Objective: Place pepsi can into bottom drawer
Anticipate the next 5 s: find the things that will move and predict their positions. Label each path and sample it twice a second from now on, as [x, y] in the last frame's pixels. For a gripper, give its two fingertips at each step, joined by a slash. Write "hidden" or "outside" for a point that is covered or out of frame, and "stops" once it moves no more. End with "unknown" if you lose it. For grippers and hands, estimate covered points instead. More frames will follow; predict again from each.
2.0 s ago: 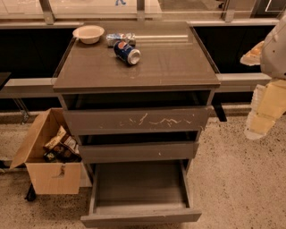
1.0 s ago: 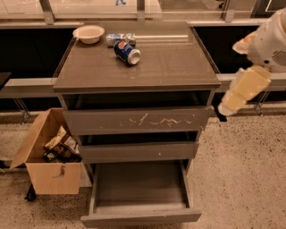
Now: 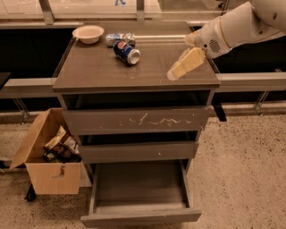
robot gripper: [170, 77]/[185, 40] [168, 76]/[182, 40] [164, 72]/[180, 40] [155, 68]/[172, 39] [143, 63]/[163, 36] [131, 65]/[154, 40] [126, 72]/[147, 46] [124, 69]/[146, 45] [122, 66]/[144, 44] [121, 63]/[141, 44] [120, 61]/[137, 45]

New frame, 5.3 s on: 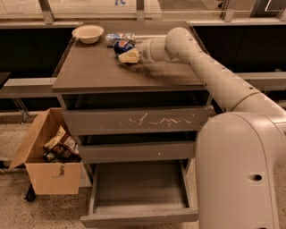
blue pepsi can: [126, 51] [125, 49] [129, 47] [130, 56] [129, 61] [127, 68] [128, 88] [127, 111] [126, 118] [131, 138] [137, 161]
robot gripper: [120, 59]/[134, 45] [121, 57]/[132, 45] [128, 55]/[137, 41] [132, 64]/[139, 47] [132, 69]/[136, 51] [132, 76]/[132, 56] [136, 97]/[131, 75] [134, 120]/[129, 99] [134, 126]/[129, 106] [137, 145]/[134, 127] [141, 168]/[140, 151]

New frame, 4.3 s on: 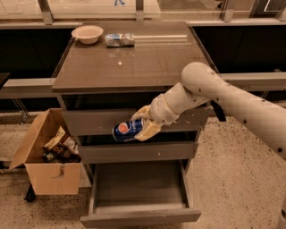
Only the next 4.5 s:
blue pepsi can: [129, 131] [135, 153] [138, 165] [139, 172] [145, 177] [151, 182] [154, 184] [158, 186] [160, 190] [163, 195]
robot gripper: [135, 137]/[131, 119] [140, 160]/[138, 143] [142, 173]/[142, 156] [143, 179]/[144, 163] [148, 184]/[149, 169] [154, 189]/[155, 175] [157, 191]/[159, 177] [160, 193]/[162, 179] [163, 196]/[165, 179] [166, 200]/[167, 178]

